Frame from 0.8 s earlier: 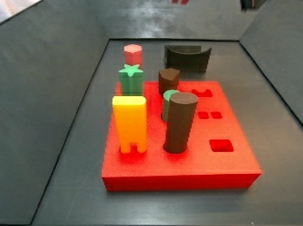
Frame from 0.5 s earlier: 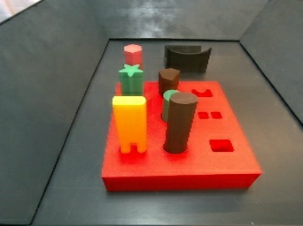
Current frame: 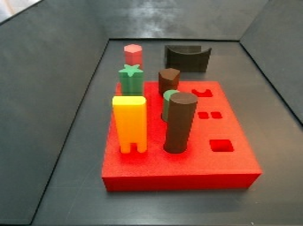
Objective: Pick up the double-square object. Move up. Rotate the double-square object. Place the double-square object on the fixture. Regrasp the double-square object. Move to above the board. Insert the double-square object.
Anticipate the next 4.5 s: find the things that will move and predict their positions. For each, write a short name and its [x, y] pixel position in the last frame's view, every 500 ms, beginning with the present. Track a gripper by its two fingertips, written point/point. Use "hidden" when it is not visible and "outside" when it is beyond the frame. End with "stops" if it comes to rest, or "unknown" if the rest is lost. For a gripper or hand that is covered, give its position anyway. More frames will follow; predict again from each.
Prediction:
red double-square peg: hidden hidden hidden hidden [179, 0] [193, 22] [211, 50] [217, 69] [216, 83] [215, 93]
gripper: outside outside outside outside outside outside [230, 35]/[203, 34] [233, 71]/[210, 70] [236, 80]/[214, 80] [226, 83]/[205, 84]

